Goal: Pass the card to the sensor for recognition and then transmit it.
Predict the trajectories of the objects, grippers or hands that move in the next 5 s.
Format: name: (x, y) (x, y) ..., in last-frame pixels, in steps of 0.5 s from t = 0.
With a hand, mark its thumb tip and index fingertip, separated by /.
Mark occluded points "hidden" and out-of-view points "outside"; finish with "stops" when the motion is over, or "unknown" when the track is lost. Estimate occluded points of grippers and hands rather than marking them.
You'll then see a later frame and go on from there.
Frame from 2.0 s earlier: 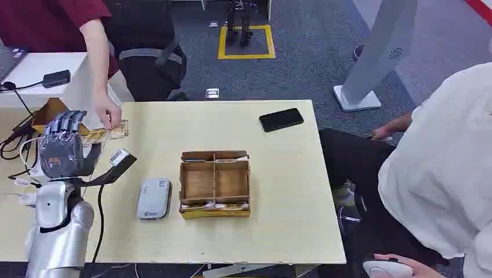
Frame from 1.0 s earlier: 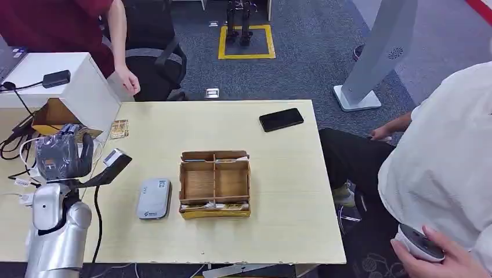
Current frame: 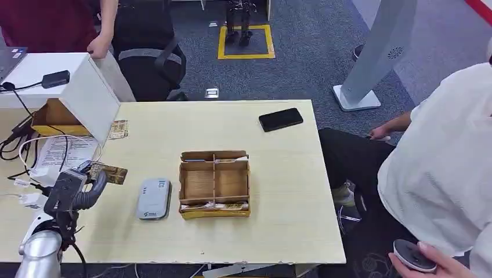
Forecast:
gold printed card: (108, 174) (120, 197) (147, 196) (161, 177) (156, 170) (152, 175) (151, 182) (150, 190) (146, 193) (140, 191) (130, 180)
white and black handheld controller: (416, 257) (400, 230) (377, 219) (365, 230) (361, 246) (361, 254) (361, 257) (361, 260) (356, 270) (354, 272) (355, 262)
five-fingered robot hand: (102, 173)/(91, 164) (115, 198)/(104, 188) (145, 197)/(134, 188) (159, 178)/(148, 169) (154, 169)/(144, 162) (149, 173)/(140, 166) (147, 181)/(139, 174) (145, 190)/(138, 183) (142, 193)/(134, 185) (136, 191)/(127, 184) (126, 181)/(115, 178)
right hand of person in maroon shirt: (88, 50)/(92, 57) outside outside (104, 75)/(107, 80) outside outside outside outside outside outside outside
right hand of person in white shirt, with wristwatch: (419, 244)/(390, 255) (404, 219)/(376, 228) (379, 208)/(355, 218) (366, 218)/(344, 231) (361, 235)/(342, 249) (359, 244)/(342, 258) (358, 247)/(343, 261) (357, 250)/(344, 265) (351, 261)/(344, 273) (349, 263)/(342, 273) (352, 253)/(338, 262)

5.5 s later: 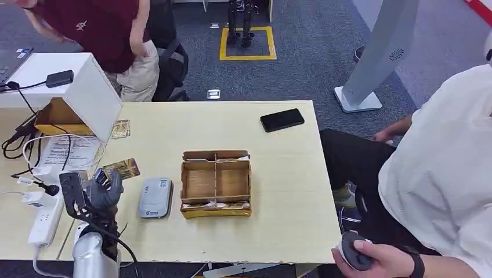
gold printed card: (121, 170) (106, 147) (92, 126) (88, 117) (92, 117) (122, 113) (127, 120) stops
white and black handheld controller: (357, 252) (336, 231) (320, 214) (321, 214) (321, 217) (393, 200) (435, 193) (428, 194) (415, 193) (399, 193) (394, 194)
five-fingered robot hand: (116, 172)/(103, 171) (100, 150)/(88, 150) (85, 129)/(74, 130) (82, 119)/(71, 119) (87, 120)/(75, 118) (108, 123)/(66, 110) (148, 143)/(114, 111) (170, 182)/(147, 135) (191, 217)/(186, 172) (200, 231)/(206, 191) (204, 224)/(212, 185)
right hand of person in maroon shirt: (138, 58)/(144, 59) (127, 63)/(131, 69) (114, 75)/(118, 83) (103, 102)/(111, 105) (104, 112)/(111, 113) (127, 110)/(132, 113) (132, 121)/(137, 124) (130, 121)/(136, 124) (100, 52)/(108, 49) outside outside
left hand of person in maroon shirt: (65, 39)/(62, 42) (81, 41)/(75, 46) (93, 43)/(85, 48) (90, 45)/(81, 49) (84, 48)/(75, 52) (83, 49)/(74, 52) (84, 47)/(76, 51) outside (31, 43)/(24, 46) outside outside
right hand of person in white shirt, with wristwatch: (354, 243)/(333, 250) (333, 221)/(313, 231) (315, 203)/(297, 215) (316, 203)/(298, 215) (319, 204)/(299, 220) (395, 190)/(367, 191) (446, 189)/(413, 182) (443, 192)/(409, 185) (428, 191)/(396, 185) (411, 191)/(380, 186) (406, 191)/(376, 187)

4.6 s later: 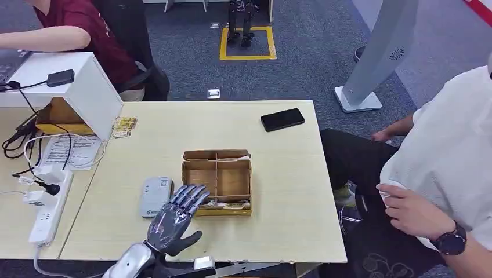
gold printed card: (197, 207) (197, 207) hidden hidden hidden (111, 242) (91, 253) stops
white and black handheld controller: (395, 193) (394, 194) (393, 195) (392, 196) (391, 197) (395, 194) (410, 183) (425, 171) (417, 169) (395, 171) (386, 173)
five-fingered robot hand: (201, 233)/(208, 194) (205, 222)/(213, 183) (204, 216)/(210, 185) (201, 212)/(206, 191) (198, 207)/(202, 197) (199, 209)/(202, 185) (204, 214)/(205, 175) (215, 227)/(216, 183) (226, 231)/(229, 187) (233, 226)/(240, 183) (234, 221)/(244, 179)
right hand of person in maroon shirt: outside outside outside outside outside outside outside outside outside (78, 48)/(81, 56) (125, 72)/(129, 78)
right hand of person in white shirt, with wristwatch: (407, 190)/(377, 187) (406, 192)/(375, 187) (405, 193)/(375, 190) (404, 193)/(375, 193) (404, 194)/(374, 196) (408, 191)/(379, 188) (423, 180)/(394, 176) (438, 169)/(408, 163) (429, 168)/(399, 161) (406, 169)/(378, 165) (397, 171)/(370, 167)

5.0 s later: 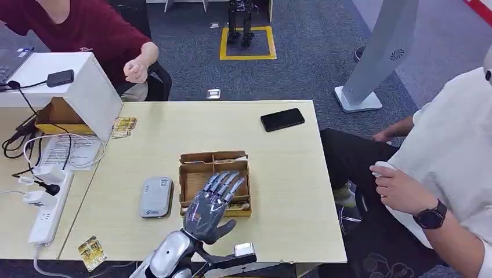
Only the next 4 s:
gold printed card: (232, 206) (232, 206) (232, 206) (232, 206) (232, 206) (208, 179) (150, 116) (117, 81) (102, 66)
white and black handheld controller: (386, 173) (383, 174) (383, 175) (417, 161) (451, 146) (456, 133) (394, 147) (345, 160) (348, 166)
five-fingered robot hand: (234, 221)/(244, 179) (234, 223)/(242, 182) (232, 220)/(240, 178) (230, 214)/(235, 188) (228, 209)/(231, 198) (201, 175)/(206, 169) (138, 103)/(146, 99) (107, 70)/(111, 62) (102, 60)/(99, 43)
right hand of person in maroon shirt: (125, 72)/(129, 78) (146, 106)/(151, 112) (148, 113)/(151, 118) (147, 113)/(151, 119) (147, 114)/(151, 119) (153, 112)/(158, 117) (145, 96)/(159, 106) (115, 74)/(135, 88) (101, 67)/(111, 73)
right hand of person in white shirt, with wristwatch: (397, 171)/(370, 167) (394, 172)/(367, 169) (394, 174)/(369, 173) (429, 160)/(399, 157) (464, 146)/(429, 142) (468, 133)/(434, 132) (408, 144)/(371, 149) (361, 152)/(323, 163) (363, 156)/(322, 166)

